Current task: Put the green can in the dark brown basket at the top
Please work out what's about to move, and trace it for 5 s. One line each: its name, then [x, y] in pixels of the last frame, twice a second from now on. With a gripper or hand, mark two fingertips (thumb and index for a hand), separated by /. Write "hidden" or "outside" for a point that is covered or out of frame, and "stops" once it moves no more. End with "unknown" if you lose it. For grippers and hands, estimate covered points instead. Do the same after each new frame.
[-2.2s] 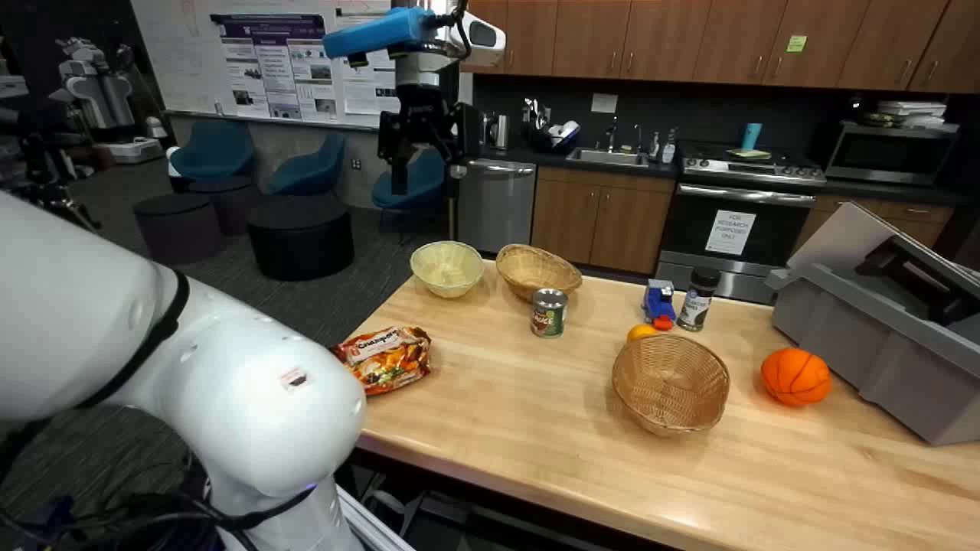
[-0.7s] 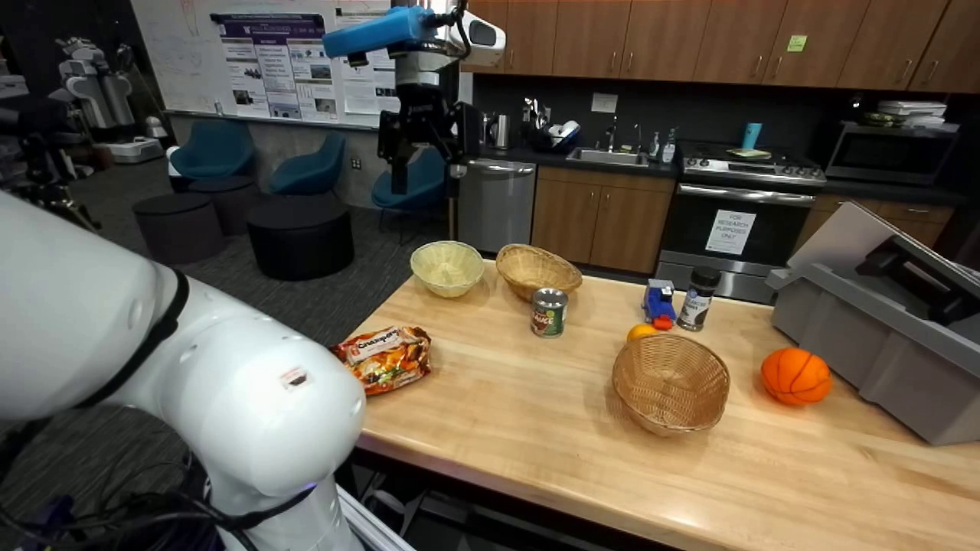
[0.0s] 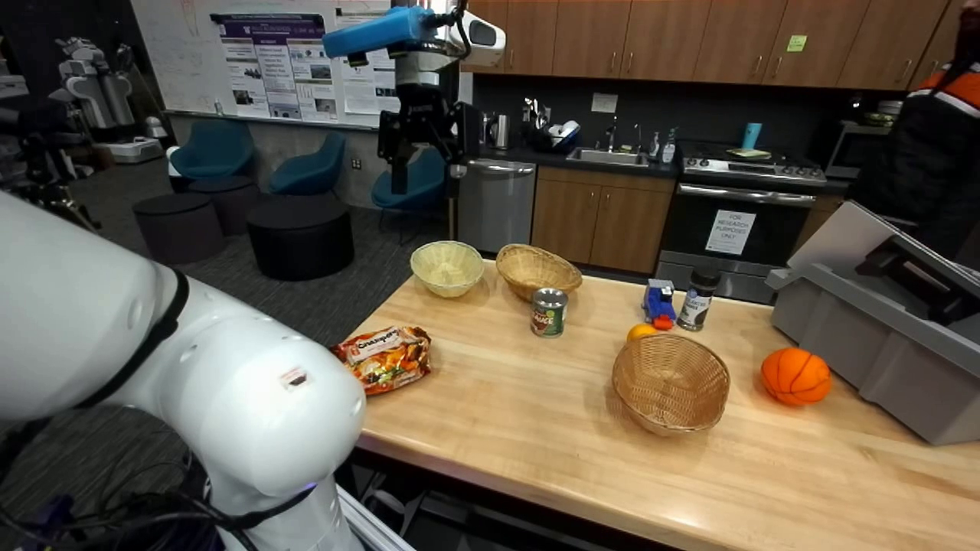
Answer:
hand on the right: outside [709, 254]/[714, 261] [550, 233]/[555, 240] [398, 217]/[403, 225] outside outside outside outside outside outside outside
gripper: [451, 202]/[403, 198] [451, 202]/[403, 198] [451, 202]/[403, 198] [451, 202]/[403, 198] [451, 202]/[403, 198] [452, 203]/[404, 198] [454, 186]/[406, 186] [452, 174]/[406, 176] [462, 196]/[417, 196] [463, 216]/[419, 214] [443, 215]/[400, 211]

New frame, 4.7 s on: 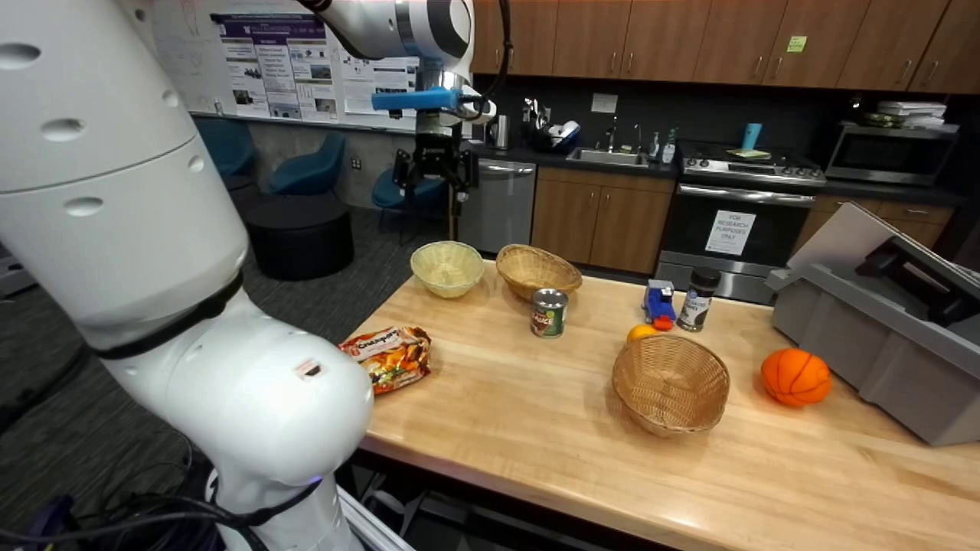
gripper: [455, 218]/[411, 215] [433, 205]/[390, 203] [431, 217]/[389, 215] [429, 251]/[389, 247] [427, 259]/[389, 254] [413, 275]/[374, 268] [413, 276]/[375, 270] [424, 245]/[385, 240] [375, 255]/[335, 246] [333, 305]/[290, 291] [403, 328]/[352, 316]

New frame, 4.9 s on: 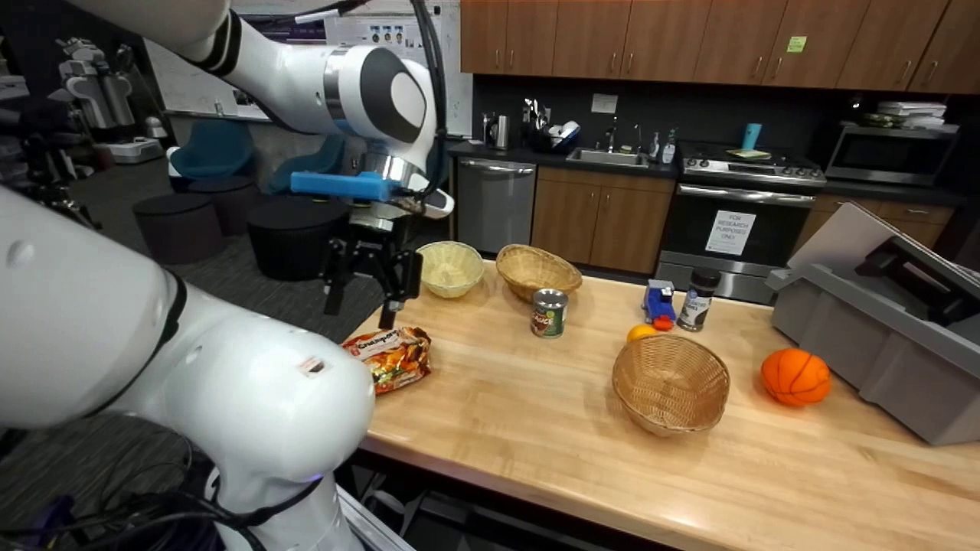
gripper: [384, 331]/[334, 317] [479, 288]/[421, 281] [444, 271]/[391, 267] [486, 237]/[439, 233] [516, 251]/[473, 243] [511, 267]/[468, 255] [507, 267]/[463, 255] [507, 268]/[463, 255] [507, 268]/[463, 255] [511, 280]/[468, 267] [538, 311]/[497, 296]

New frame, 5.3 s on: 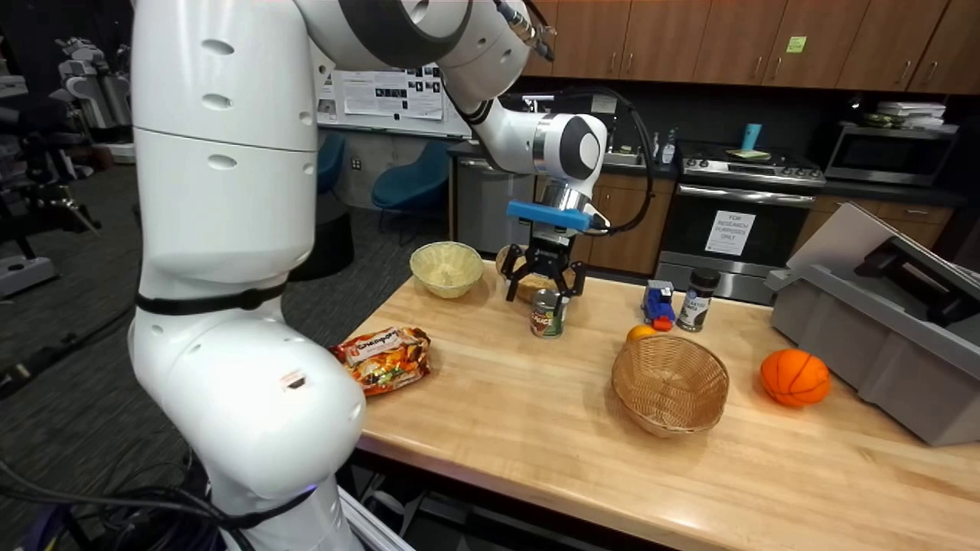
green can: [548, 312] [548, 312] [542, 312] [542, 312] [542, 312] [540, 312] [538, 312] [541, 309] [554, 294] [557, 272] [558, 248]
gripper: [553, 317]/[510, 303] [565, 308]/[524, 296] [561, 311]/[521, 299] [561, 311]/[522, 299] [560, 312]/[522, 300] [554, 314]/[525, 305] [554, 314]/[525, 305] [558, 310]/[529, 301] [571, 296]/[539, 289] [586, 276]/[552, 272] [591, 224]/[559, 225]

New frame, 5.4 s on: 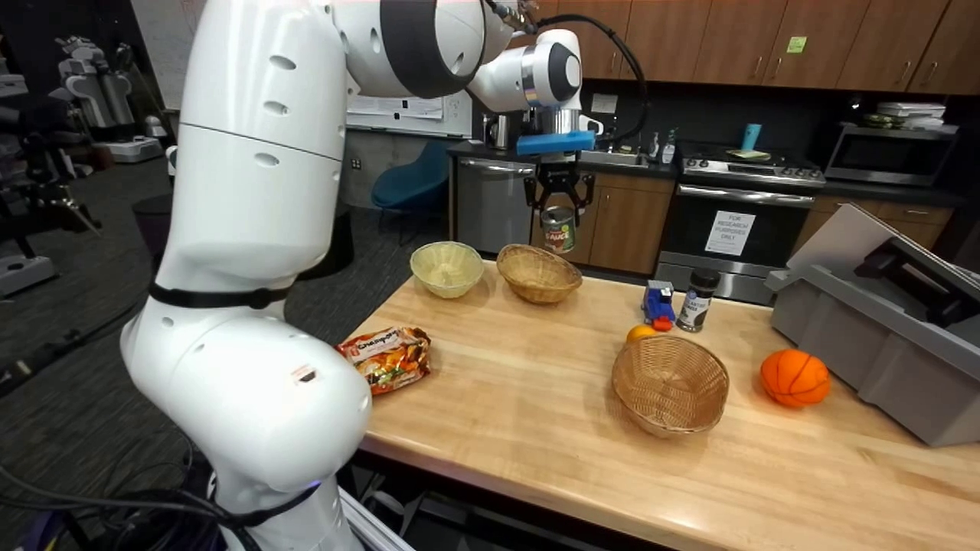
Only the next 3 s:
green can: [559, 230] [551, 243] [544, 257] [537, 268] stops
gripper: [575, 227]/[545, 228] [563, 245]/[534, 243] [557, 259]/[529, 256] [552, 272]/[525, 269] stops

